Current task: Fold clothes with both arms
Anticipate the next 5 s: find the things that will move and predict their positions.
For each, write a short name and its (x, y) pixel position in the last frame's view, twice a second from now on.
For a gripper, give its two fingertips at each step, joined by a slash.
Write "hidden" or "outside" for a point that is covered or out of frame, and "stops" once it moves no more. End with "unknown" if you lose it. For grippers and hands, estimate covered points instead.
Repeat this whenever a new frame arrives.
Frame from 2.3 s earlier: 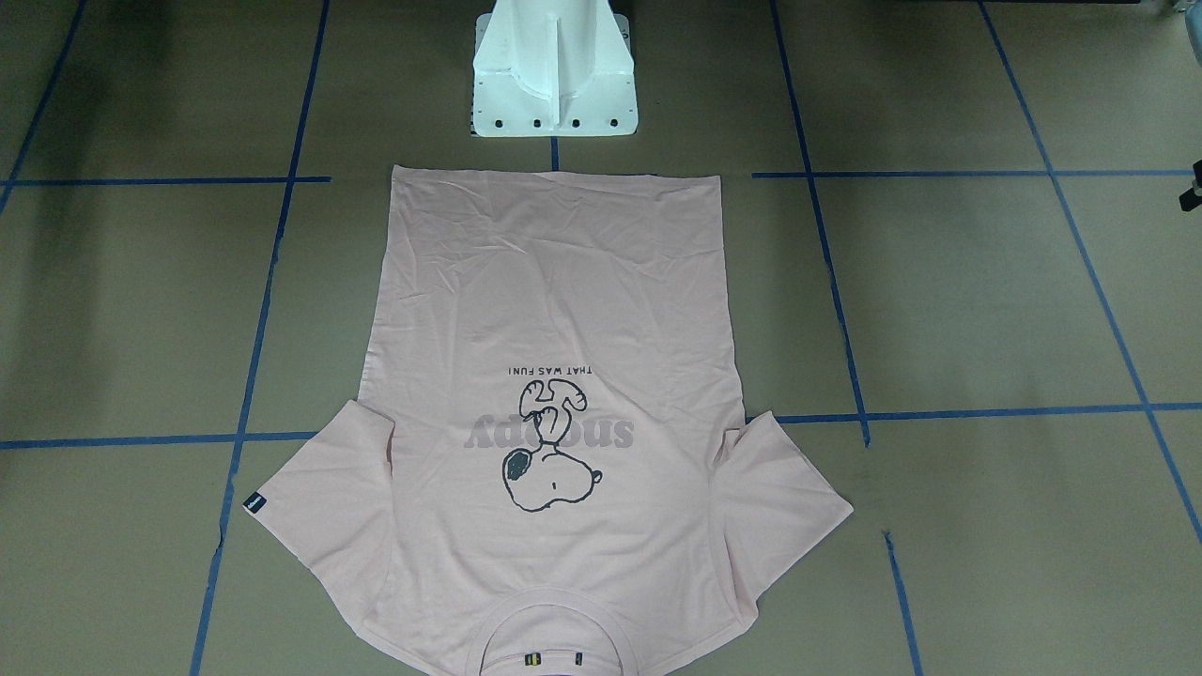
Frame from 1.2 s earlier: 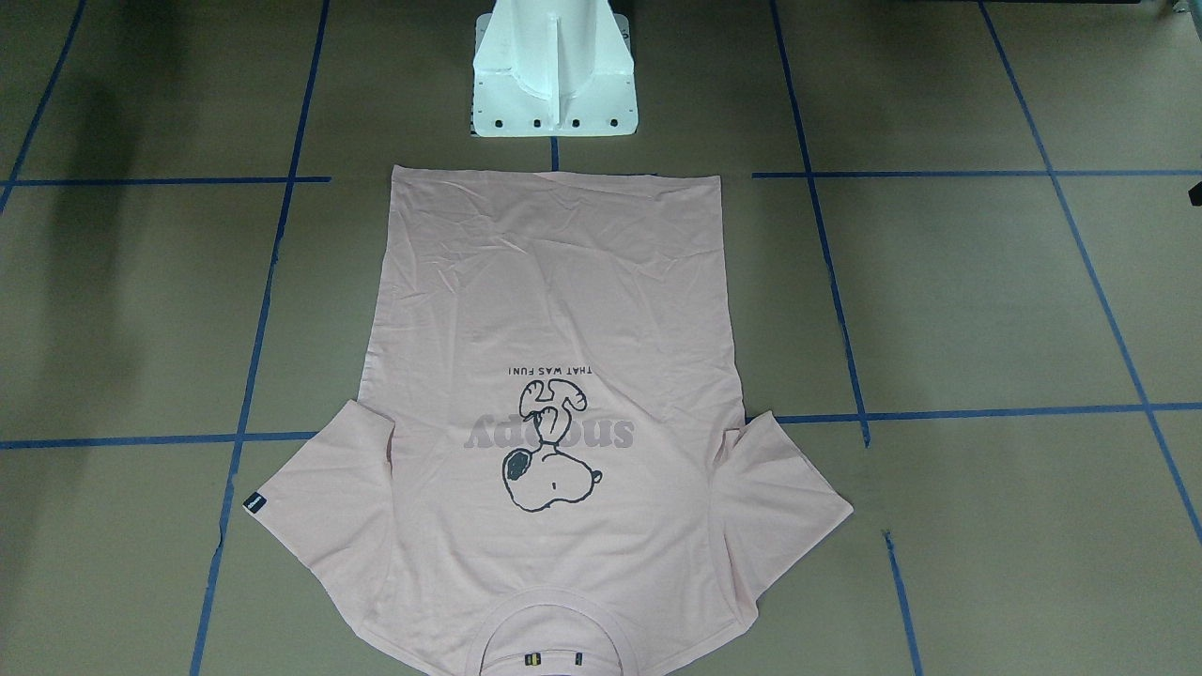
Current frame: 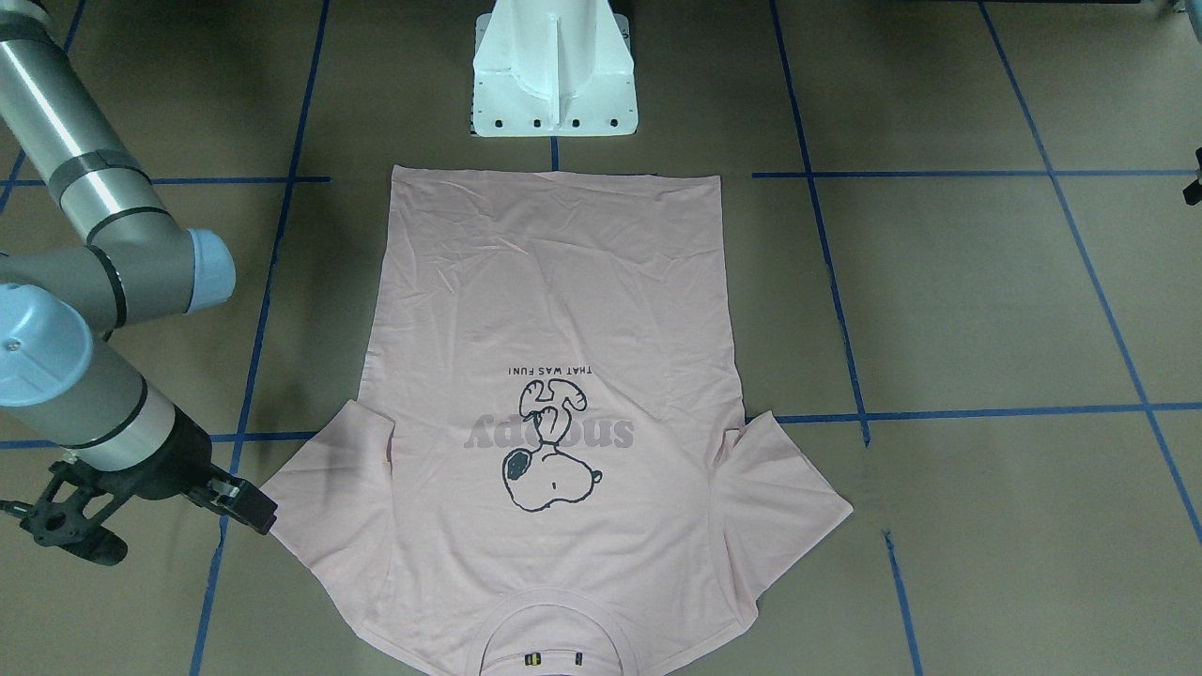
robot's left gripper: outside/(1188, 201) outside/(1188, 201) outside/(1188, 202) outside/(1188, 203) outside/(1188, 203) outside/(1188, 202) outside/(1183, 200) outside/(1178, 197) outside/(1177, 196) outside/(1172, 201) (1110, 316)/(1042, 293)
robot's right gripper: (266, 525)/(207, 499) (288, 555)/(233, 528) (289, 552)/(237, 525) (275, 536)/(228, 511) (270, 523)/(236, 505) (269, 518)/(240, 503) (260, 507)/(259, 506) (317, 503)/(316, 502) (379, 517)/(377, 516) (419, 525)/(385, 507) (382, 518)/(320, 485)

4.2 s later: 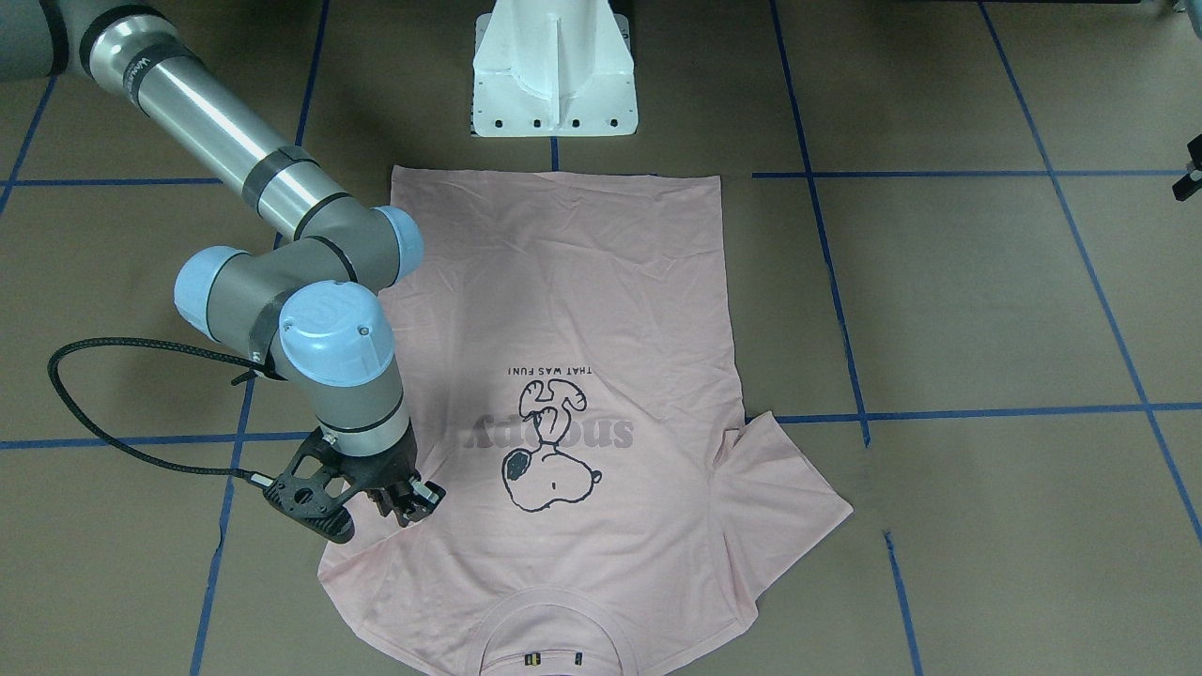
robot's left gripper: outside/(1177, 197) outside/(1144, 235) (1009, 369)/(940, 356) (904, 457)/(841, 452) (871, 492)/(824, 490) (863, 511)/(824, 509) (853, 514)/(828, 513) (816, 509)/(816, 509) (721, 490)/(720, 490) (695, 521)/(691, 522) (709, 475)/(664, 475)
robot's right gripper: (399, 518)/(393, 514) (422, 530)/(365, 501) (306, 490)/(247, 457) (193, 430)/(142, 400) (179, 417)/(128, 387) (178, 420)/(127, 390) (182, 422)/(131, 392) (183, 423)/(131, 393) (182, 427)/(131, 396) (183, 428)/(131, 398) (224, 419)/(172, 389)

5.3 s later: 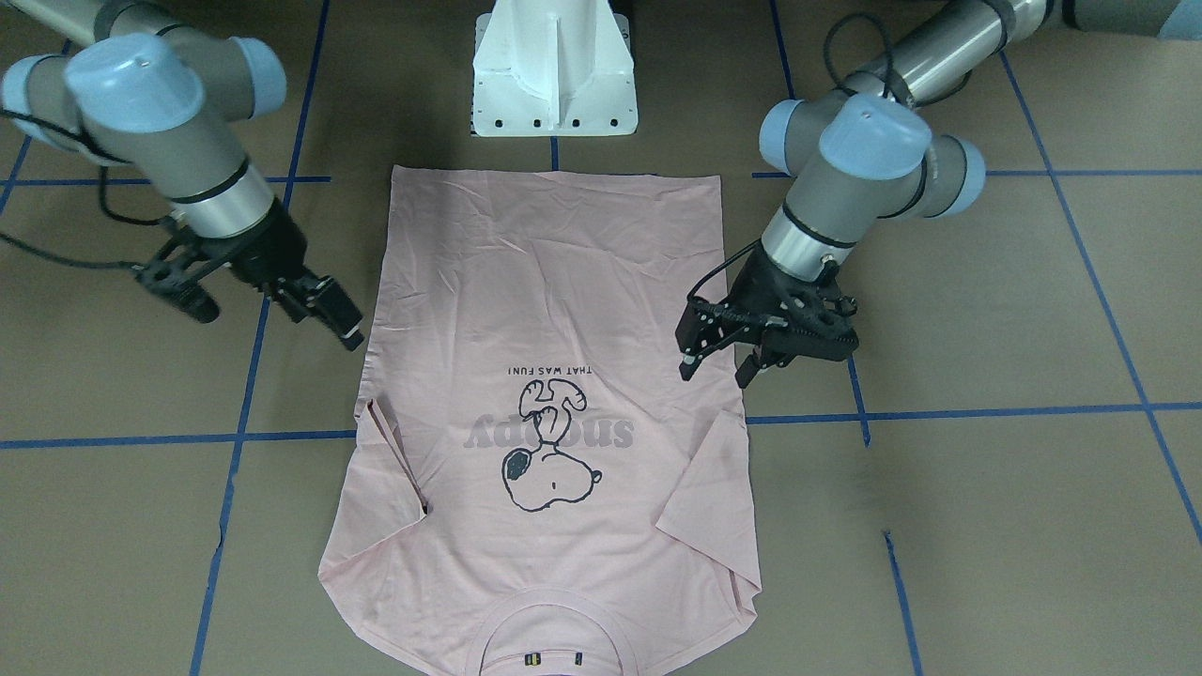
robot's left gripper: (734, 391)/(684, 384) (762, 324)/(716, 314) (763, 322)/(715, 313) (760, 321)/(713, 312) (759, 321)/(712, 312) (757, 324)/(710, 316) (754, 325)/(707, 317) (718, 290)/(673, 286) (700, 184)/(659, 190) (710, 166)/(673, 174) (713, 169)/(677, 178)
robot's right gripper: (346, 353)/(296, 326) (417, 225)/(372, 204) (427, 194)/(392, 175) (421, 194)/(390, 172) (419, 186)/(389, 164) (411, 179)/(389, 163) (399, 170)/(398, 169) stops

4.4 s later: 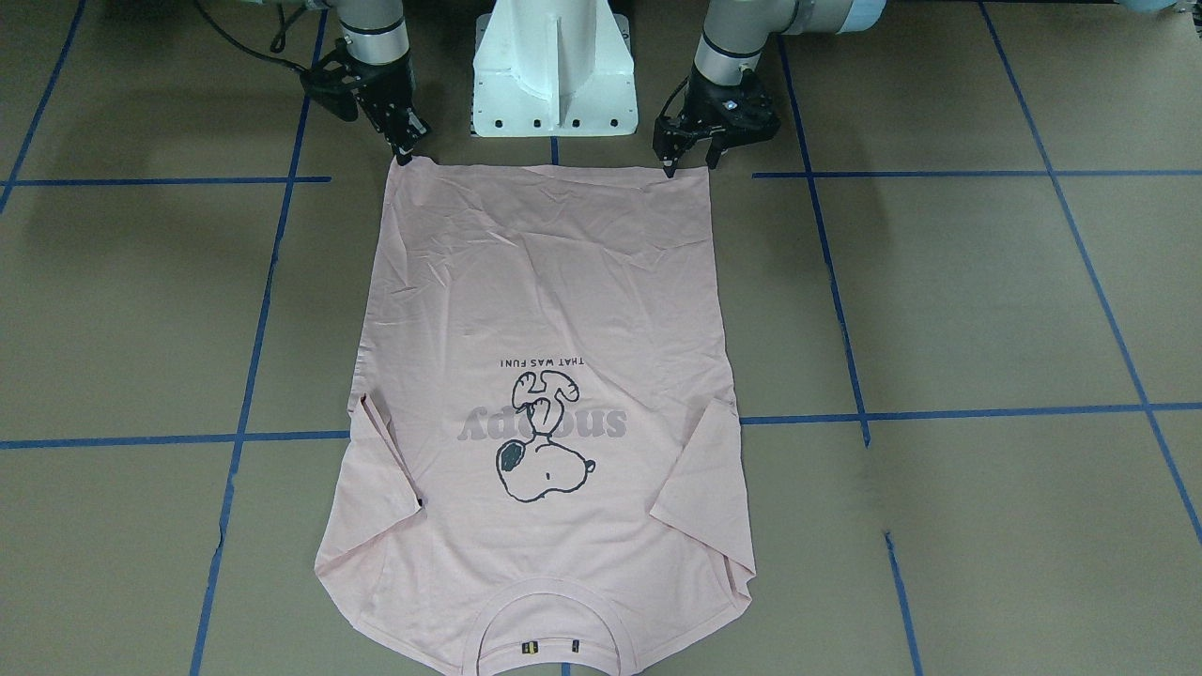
pink Snoopy T-shirt: (545, 426) (545, 426) (545, 426) (545, 426) (546, 421) (547, 417) (549, 426) (550, 435) (552, 444) (554, 458) (556, 467)
robot's left gripper: (710, 166)/(672, 174) (713, 168)/(676, 177) (709, 173)/(683, 179) (706, 173)/(686, 179) (694, 170)/(694, 170) (692, 127)/(691, 127) (692, 111)/(692, 112) (702, 216)/(702, 216) (733, 378)/(732, 378) (781, 468)/(780, 469) (784, 512)/(783, 512)
robot's right gripper: (405, 164)/(405, 163) (404, 164)/(403, 164) (403, 165)/(403, 164) (404, 164)/(403, 164) (402, 165)/(401, 165) (398, 145)/(398, 144) (381, 133)/(381, 132) (396, 239)/(395, 239) (344, 388)/(343, 388) (340, 486)/(339, 485) (351, 525)/(350, 524)

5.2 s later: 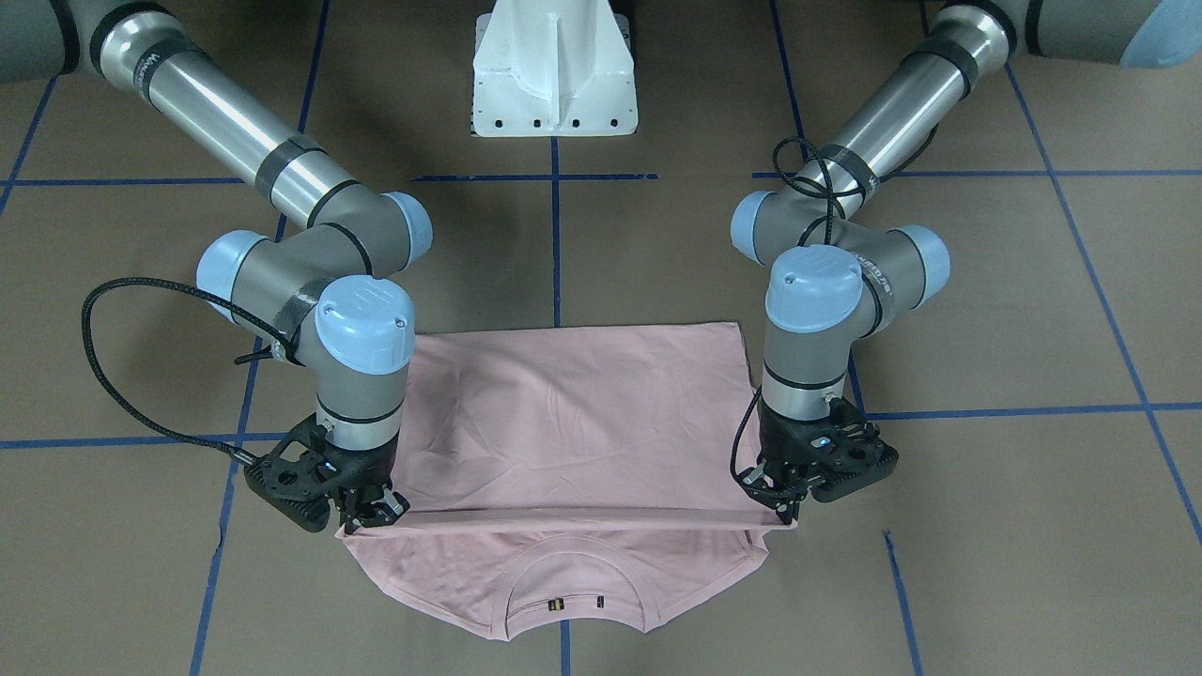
pink Snoopy T-shirt: (558, 469) (559, 469) (560, 469) (560, 469) (560, 469) (560, 469) (560, 469) (547, 449) (516, 400) (494, 350) (474, 300)
robot's left gripper: (788, 520)/(787, 521) (782, 524)/(780, 525) (768, 517)/(750, 523) (754, 509)/(736, 515) (760, 508)/(742, 513) (763, 507)/(745, 513) (767, 506)/(749, 512) (767, 506)/(749, 512) (761, 504)/(744, 510) (726, 469)/(708, 473) (718, 354)/(700, 355)
robot's right gripper: (351, 528)/(350, 527) (358, 527)/(353, 523) (381, 504)/(351, 486) (390, 383)/(362, 365) (402, 352)/(373, 332) (396, 356)/(369, 337) (395, 354)/(375, 340) (388, 338)/(387, 337) (380, 245)/(379, 244) (398, 115)/(397, 115) (410, 108)/(378, 91)

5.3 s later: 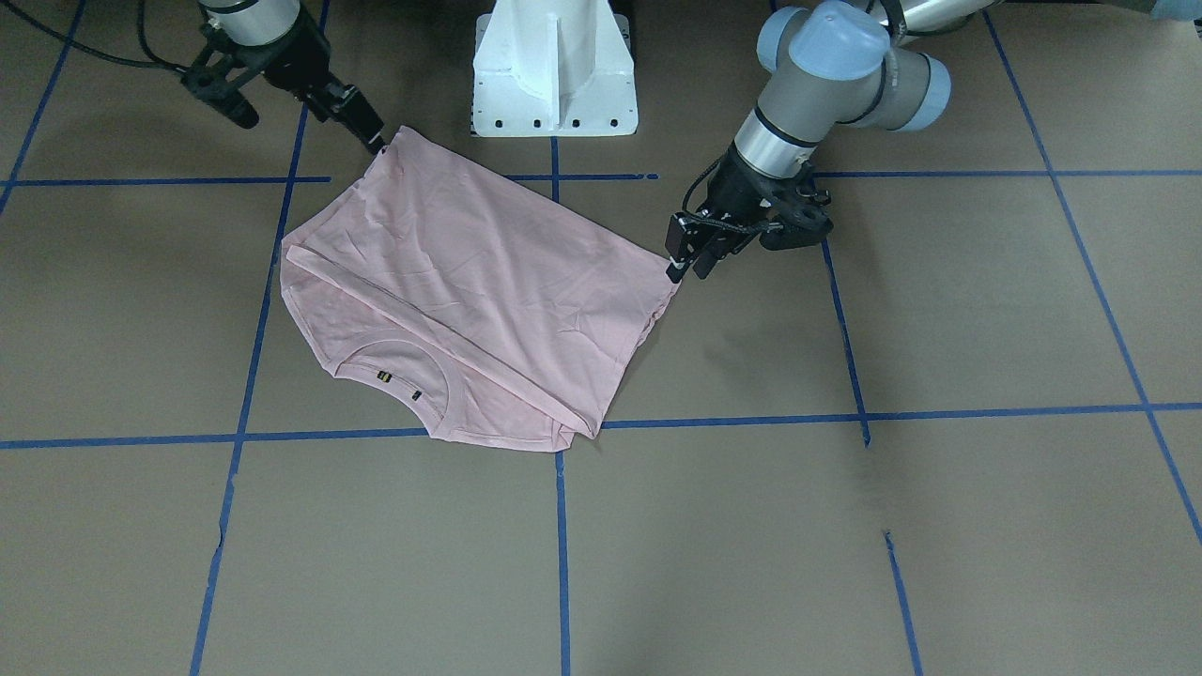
pink Snoopy T-shirt: (471, 293) (471, 293) (471, 293) (471, 293) (471, 293) (471, 293) (471, 293) (471, 293) (492, 300) (528, 334) (566, 375)
robot's left gripper: (697, 277)/(671, 281) (691, 250)/(658, 259) (685, 253)/(653, 263) (689, 264)/(659, 273) (691, 268)/(662, 277) (688, 272)/(667, 279) (688, 272)/(668, 279) (681, 278)/(680, 278) (701, 290)/(701, 290) (738, 366)/(738, 367) (757, 519)/(757, 519)
robot's right gripper: (378, 151)/(330, 121) (332, 206)/(290, 173) (328, 212)/(287, 178) (328, 213)/(286, 179) (329, 215)/(287, 181) (330, 216)/(288, 182) (330, 217)/(288, 183) (330, 217)/(288, 183) (331, 217)/(290, 182) (333, 223)/(292, 189) (363, 221)/(320, 190)

